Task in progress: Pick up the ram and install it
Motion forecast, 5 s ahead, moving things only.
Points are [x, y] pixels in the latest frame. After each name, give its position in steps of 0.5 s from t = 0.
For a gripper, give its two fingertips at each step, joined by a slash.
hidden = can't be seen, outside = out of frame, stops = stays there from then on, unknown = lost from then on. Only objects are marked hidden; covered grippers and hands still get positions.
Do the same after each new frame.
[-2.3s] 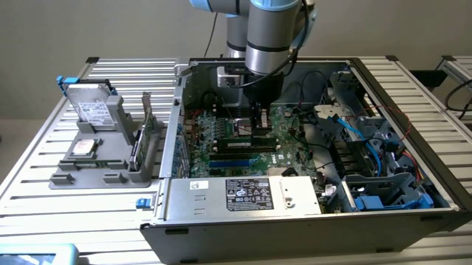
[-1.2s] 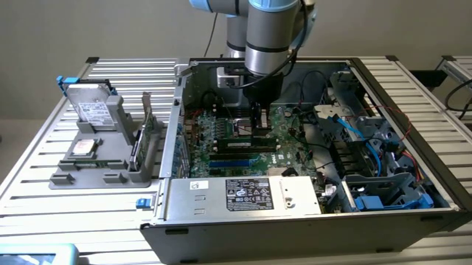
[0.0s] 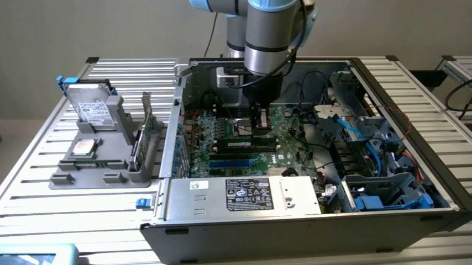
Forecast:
gripper: [255, 142]/[255, 142] [255, 142]/[255, 142] [255, 142]/[255, 142] [255, 142]/[255, 143] [255, 140]/[255, 144] [255, 140]/[256, 143] [255, 140]/[256, 143] [256, 137]/[256, 140] [258, 135]/[259, 138] [261, 133]/[262, 136] [264, 133]/[265, 136]

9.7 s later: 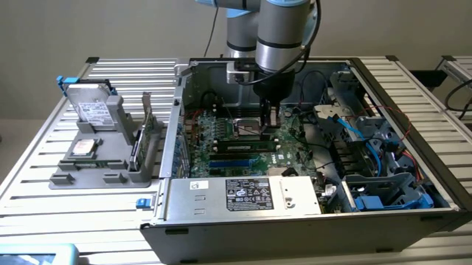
gripper: [264, 140]/[264, 140] [265, 140]/[265, 140] [265, 140]/[265, 140] [265, 141]/[265, 141] [264, 141]/[264, 141] [264, 141]/[264, 142] [264, 142]/[264, 142] [264, 142]/[264, 143] [263, 143]/[263, 143] [262, 140]/[262, 140] [255, 139]/[255, 139]

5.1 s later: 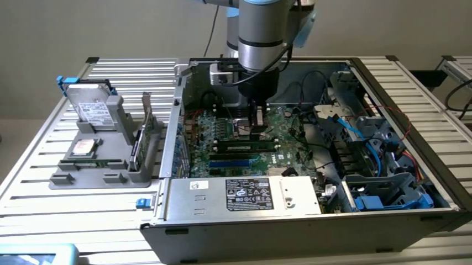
gripper: [253, 139]/[253, 139] [246, 140]/[246, 140] stops

